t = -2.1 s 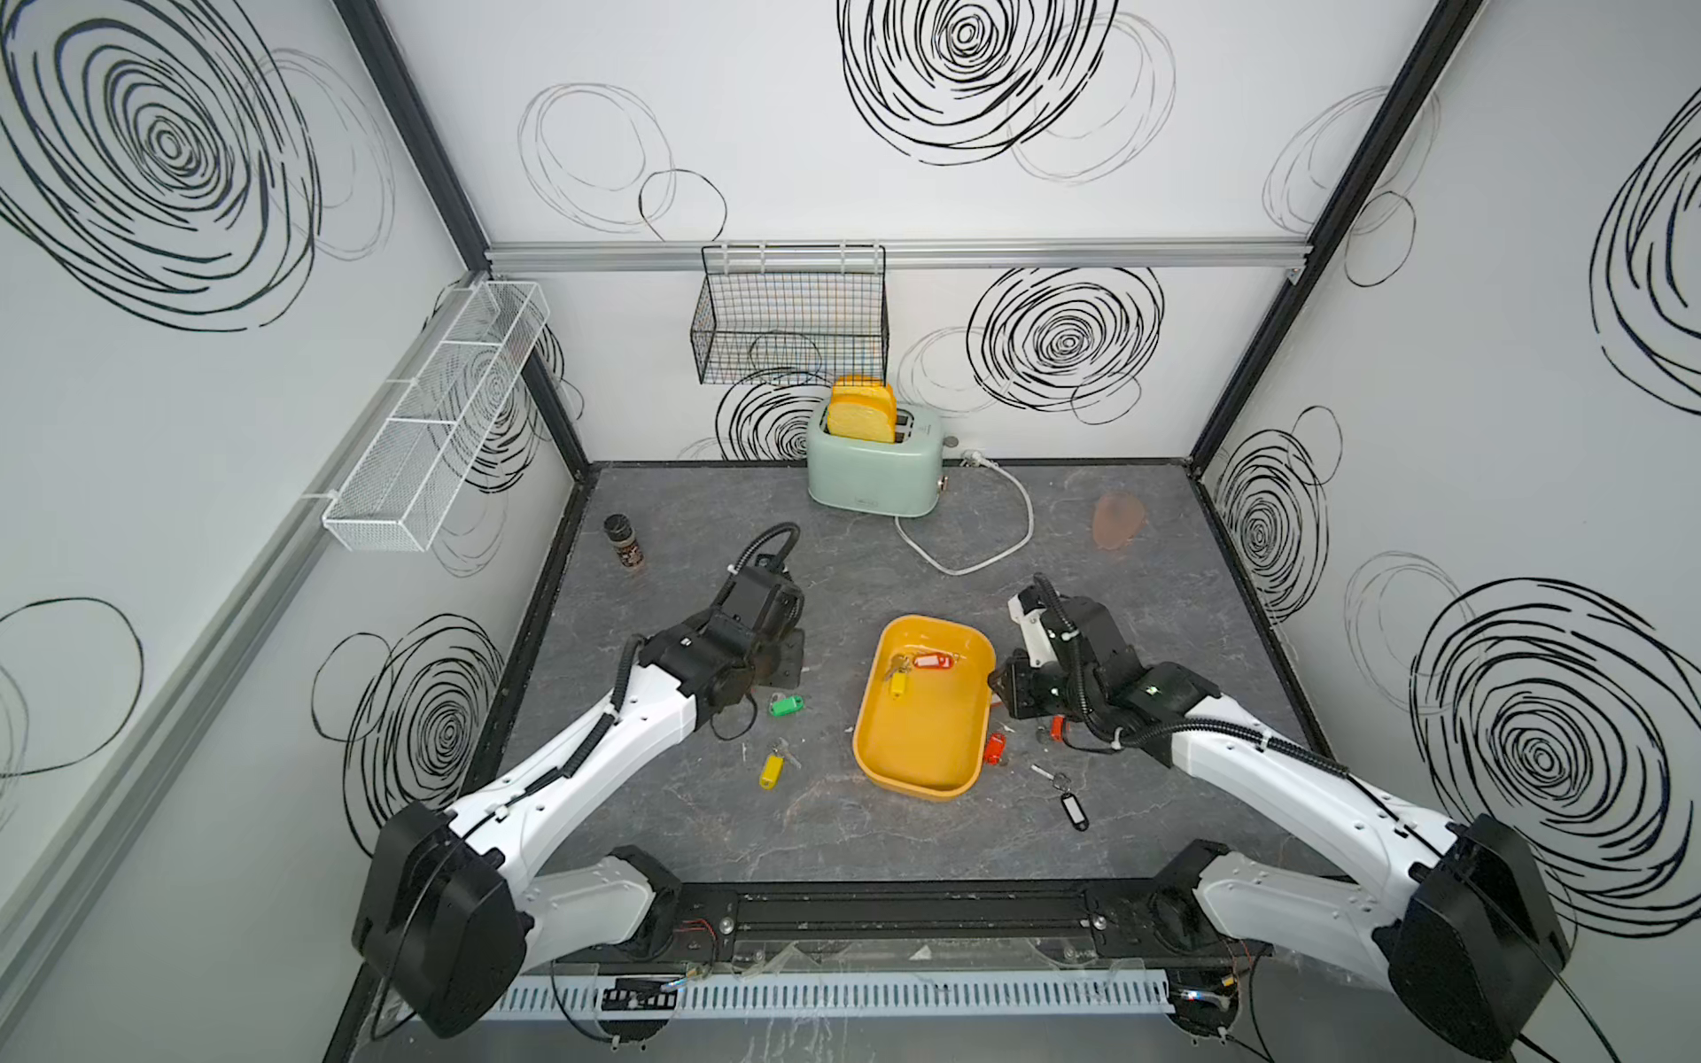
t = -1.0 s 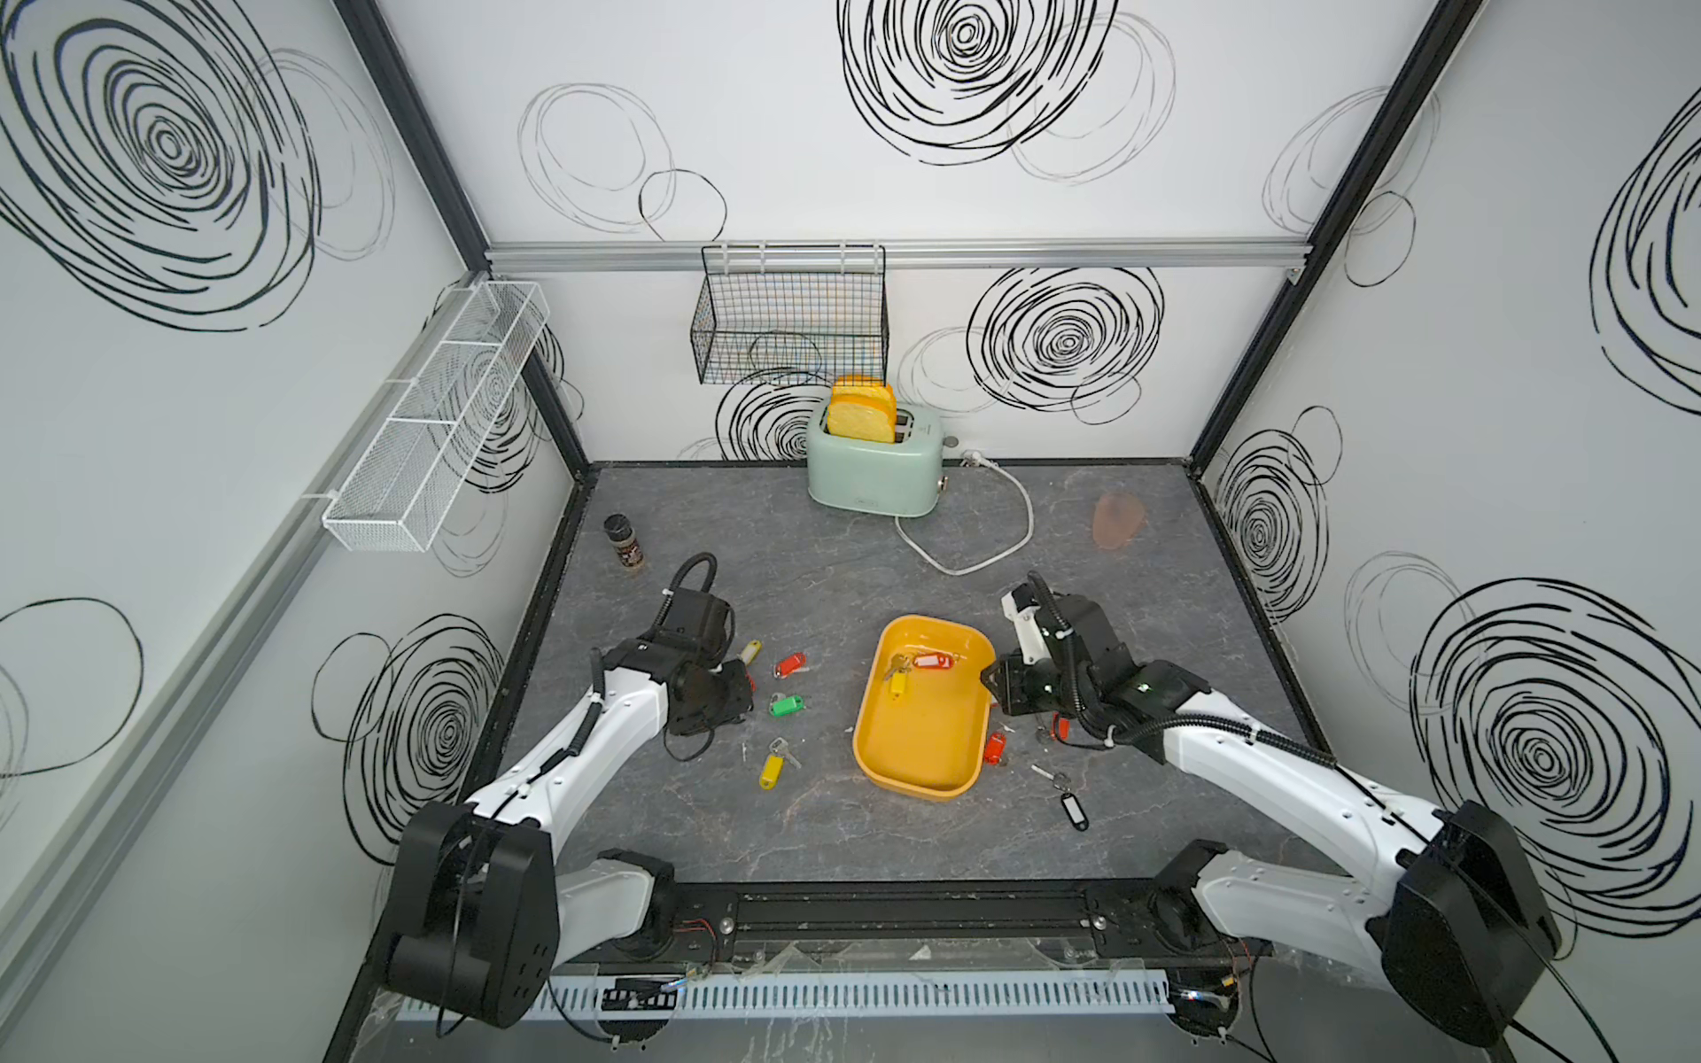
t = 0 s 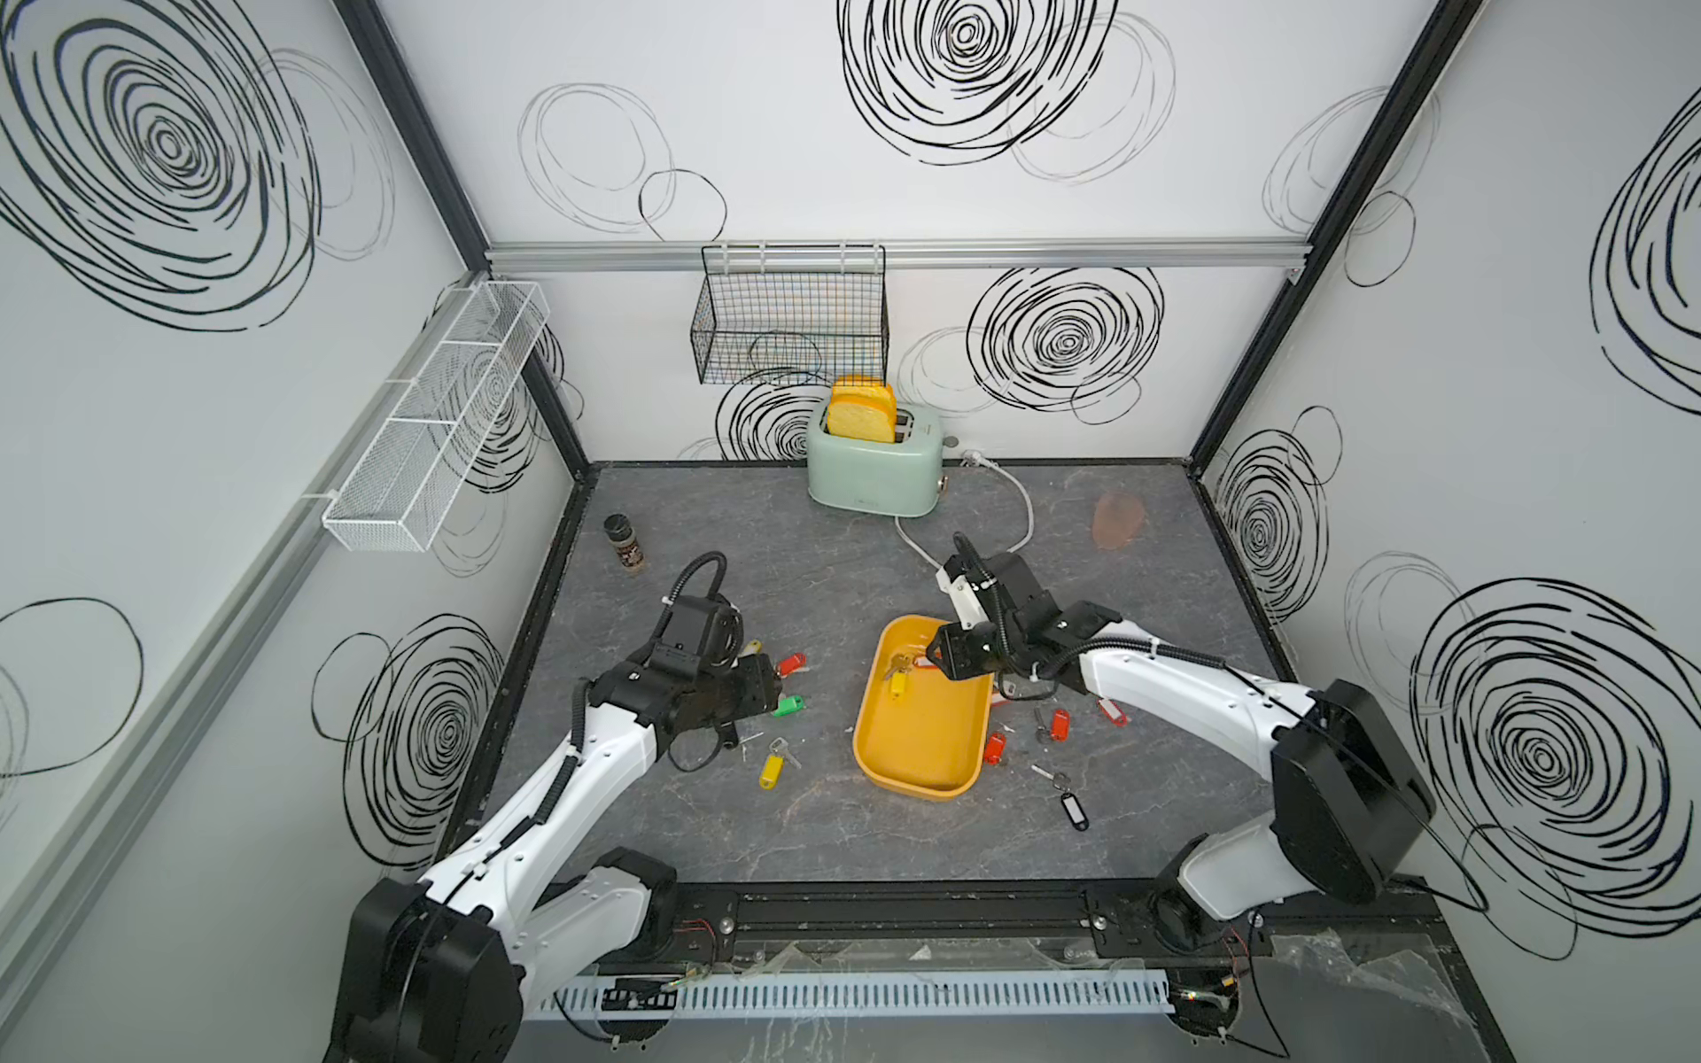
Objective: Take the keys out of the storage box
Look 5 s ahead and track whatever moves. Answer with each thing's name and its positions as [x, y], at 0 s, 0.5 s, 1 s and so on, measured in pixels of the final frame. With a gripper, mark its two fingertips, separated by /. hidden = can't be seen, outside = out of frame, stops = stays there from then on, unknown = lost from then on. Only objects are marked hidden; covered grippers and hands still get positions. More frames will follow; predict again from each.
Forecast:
key with yellow tag: [898, 678] [898, 678] [898, 678] [898, 691] [898, 691] [898, 691] [896, 691] [894, 691] [893, 691] [916, 757] [927, 773]
right gripper: [944, 675]/[928, 651] [920, 670]/[906, 651] [912, 675]/[898, 656] [901, 683]/[890, 667] [901, 683]/[893, 667] [905, 687]/[895, 669] [902, 695]/[891, 676] [903, 696]/[892, 678] [906, 696]/[895, 678] [917, 679]/[904, 665] [918, 679]/[904, 662]

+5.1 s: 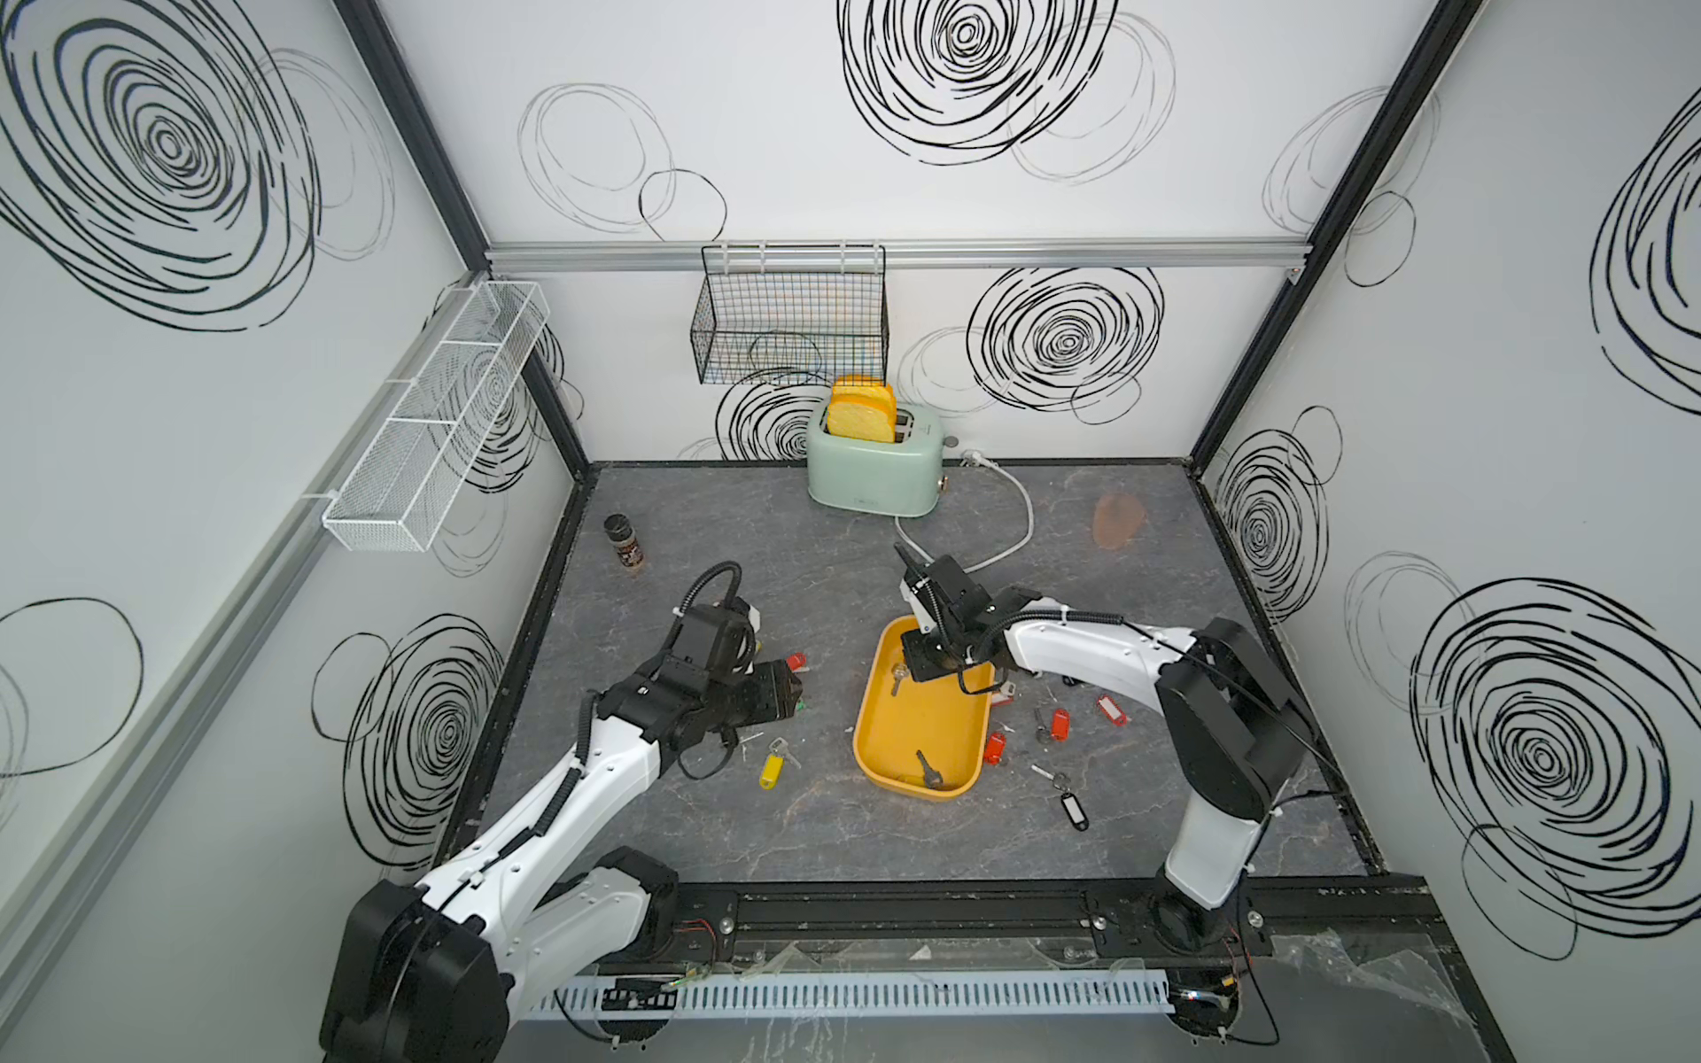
key with orange tag: [898, 672] [898, 672] [898, 672] hidden [949, 632] hidden hidden hidden [1130, 667] hidden hidden
left gripper: [795, 712]/[797, 686] [795, 712]/[797, 686] [795, 712]/[798, 686] [795, 712]/[800, 686] [800, 715]/[805, 688] [808, 718]/[811, 691] [808, 718]/[813, 691] [832, 713]/[839, 685] [866, 706]/[873, 677] [905, 705]/[917, 679] [939, 706]/[954, 687]
right gripper: [917, 680]/[904, 662] [914, 678]/[903, 664] [911, 671]/[903, 663] [914, 662]/[909, 654] [962, 648]/[957, 640] [1092, 632]/[1087, 625] [1130, 652]/[1124, 644] [1120, 653]/[1111, 638] [1106, 649]/[1096, 627] [1095, 652]/[1082, 626] [1087, 661]/[1074, 633]

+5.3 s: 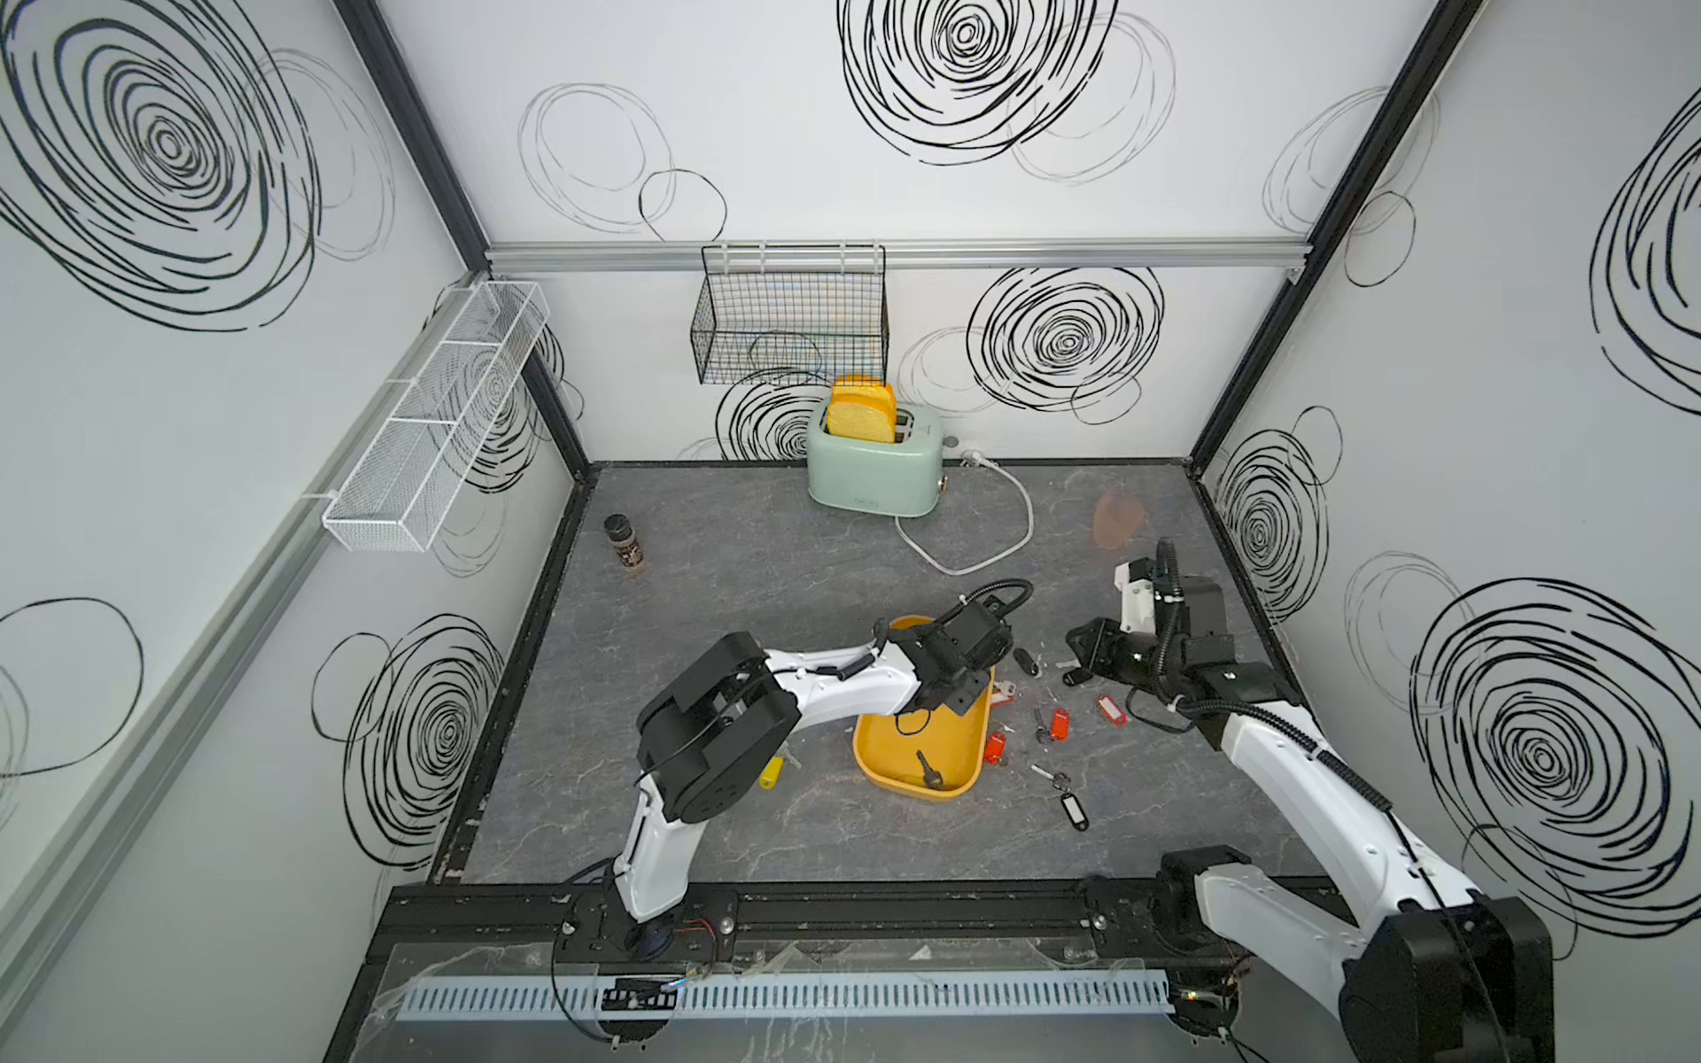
left gripper: [960, 707]/[975, 691] [965, 707]/[978, 694] [969, 707]/[978, 698] [967, 694]/[975, 686] [957, 678]/[965, 672] [850, 654]/[858, 651] [829, 672]/[837, 667] [829, 675]/[853, 662] [837, 706]/[856, 692] [844, 738]/[859, 722] [850, 755]/[860, 741]
right gripper: [1082, 667]/[1068, 638] [1082, 667]/[1068, 638] [1082, 667]/[1068, 638] [1082, 667]/[1068, 638] [1076, 667]/[1060, 638] [1063, 672]/[1045, 643] [1031, 678]/[1015, 654] [1018, 670]/[1002, 646] [1007, 666]/[993, 646] [995, 662]/[983, 646] [989, 663]/[978, 649]

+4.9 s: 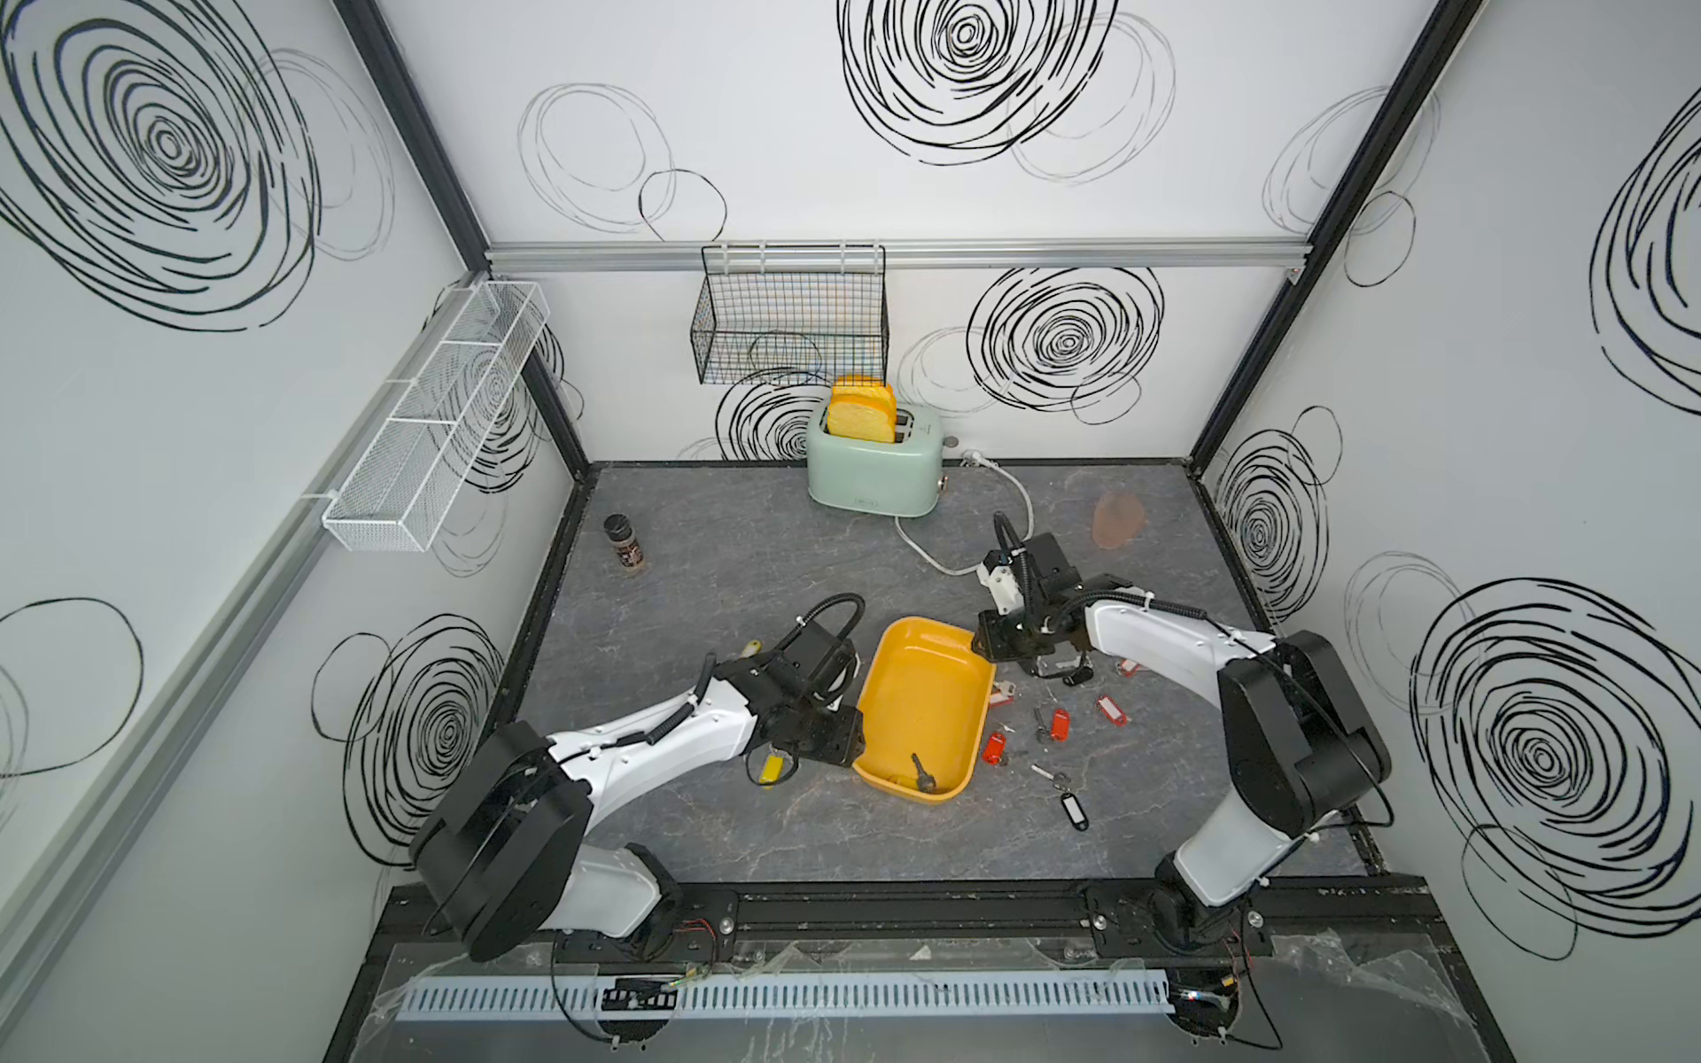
key with yellow tag: [920, 776] [900, 767] [874, 751] [852, 731] [850, 719] [850, 715] [850, 715] [849, 713] [848, 709] [846, 706] hidden
left gripper: [850, 763]/[861, 747] [847, 726]/[857, 716] [845, 694]/[856, 687] [850, 671]/[860, 665] [857, 655]/[868, 651] [848, 648]/[860, 642] [821, 688]/[829, 664] [812, 705]/[817, 674] stops
right gripper: [986, 659]/[975, 646] [999, 677]/[990, 664] [999, 703]/[991, 690] [990, 732]/[982, 719] [991, 742]/[980, 729] [982, 734]/[971, 716] [909, 724]/[896, 710] [883, 714]/[870, 699] [888, 705]/[875, 687] [894, 695]/[880, 675] [879, 707]/[866, 688]

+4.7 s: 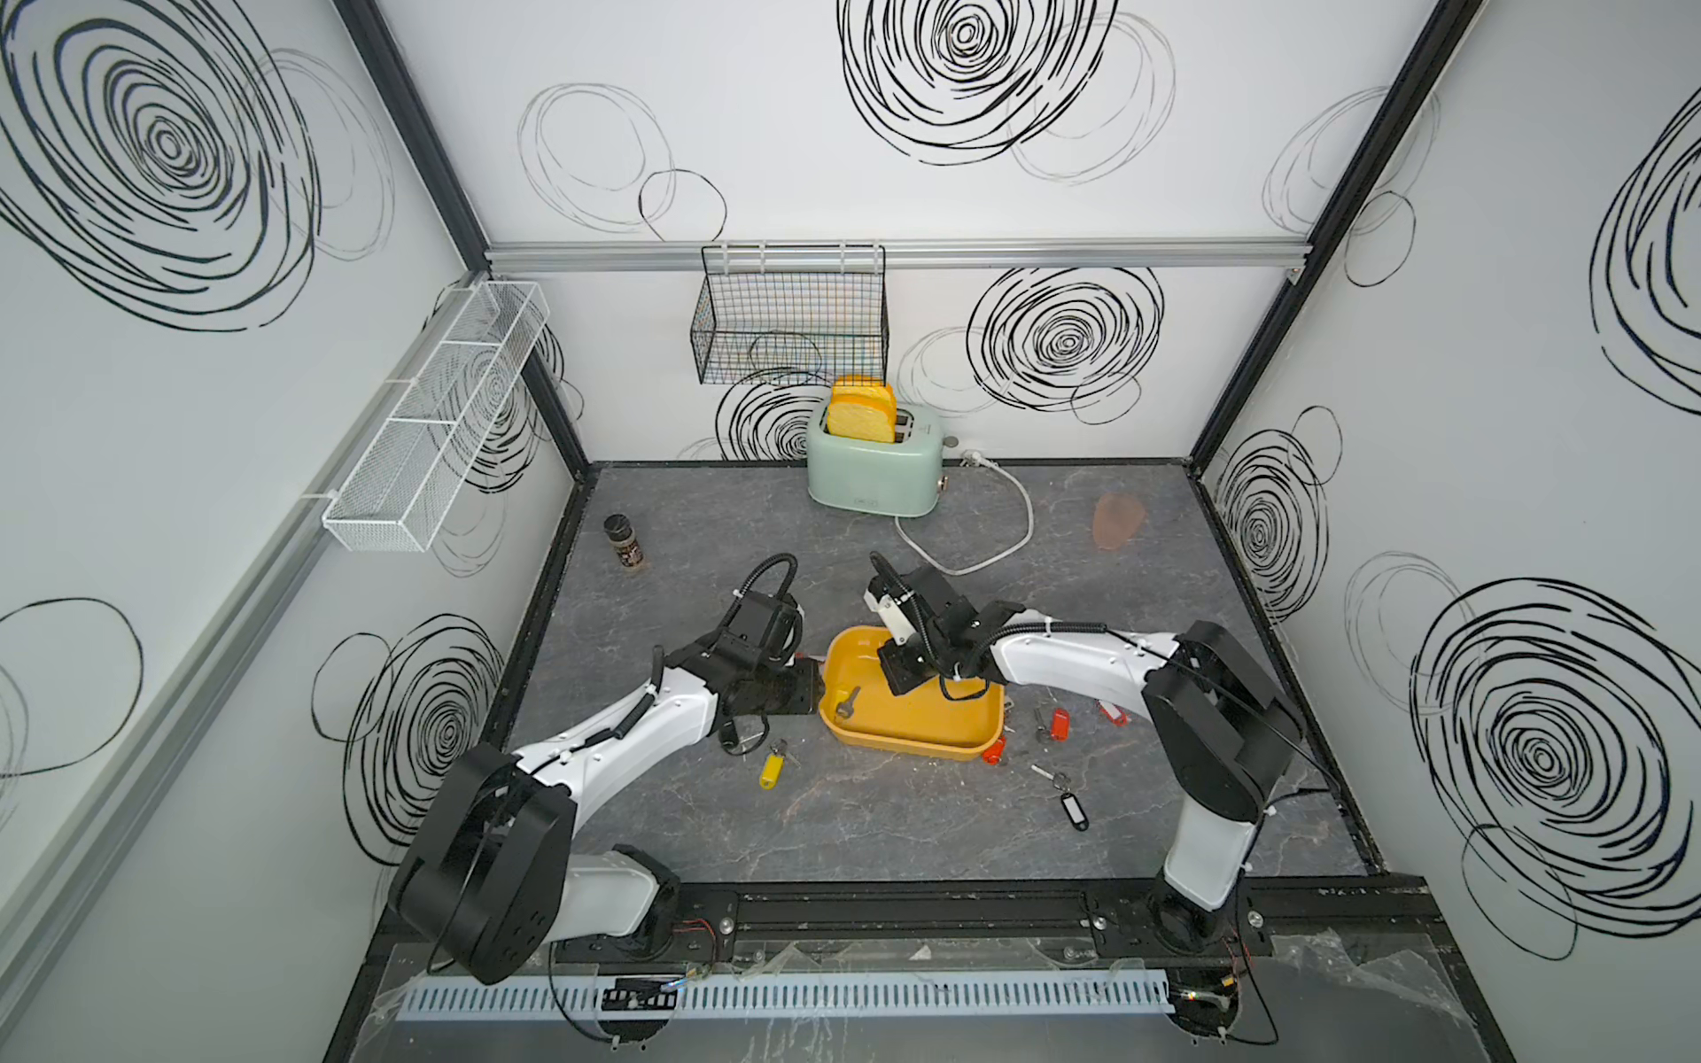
key with yellow tag: [845, 704] hidden [864, 678] [861, 678] [858, 678] hidden hidden hidden [888, 625] hidden [1095, 744]
right gripper: [896, 691]/[882, 670] [868, 717]/[855, 701] [875, 714]/[861, 698] [887, 699]/[871, 682] [874, 699]/[855, 682] [861, 699]/[842, 681] [856, 697]/[844, 680] [862, 686]/[854, 674] [900, 646]/[892, 634] [1040, 671]/[1034, 662] [1097, 731]/[1091, 723]

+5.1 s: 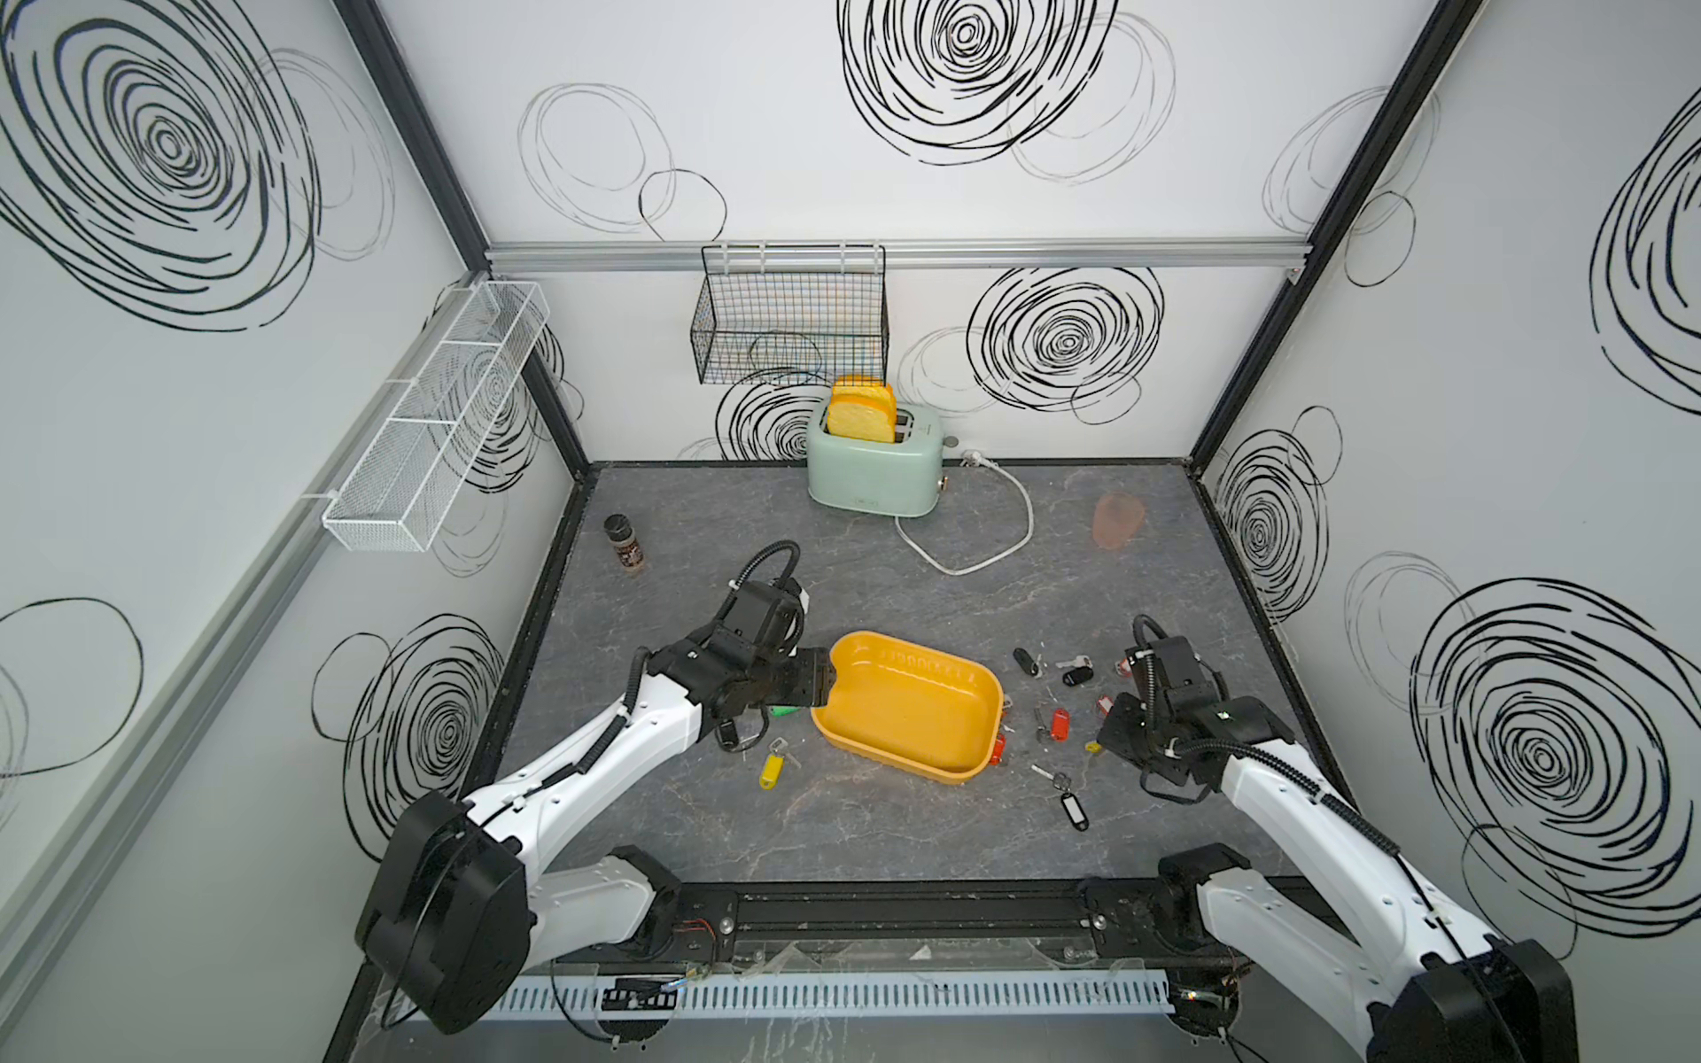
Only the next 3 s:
left gripper: [827, 699]/[832, 670] [827, 699]/[832, 670] [776, 656]/[775, 618] [727, 626]/[719, 581] [727, 647]/[719, 600] stops
right gripper: [1103, 744]/[1098, 736] [1111, 747]/[1103, 728] [1104, 676]/[1106, 643] [1101, 630]/[1113, 590] [1106, 651]/[1116, 608] [1095, 650]/[1107, 601] [1092, 648]/[1103, 598]

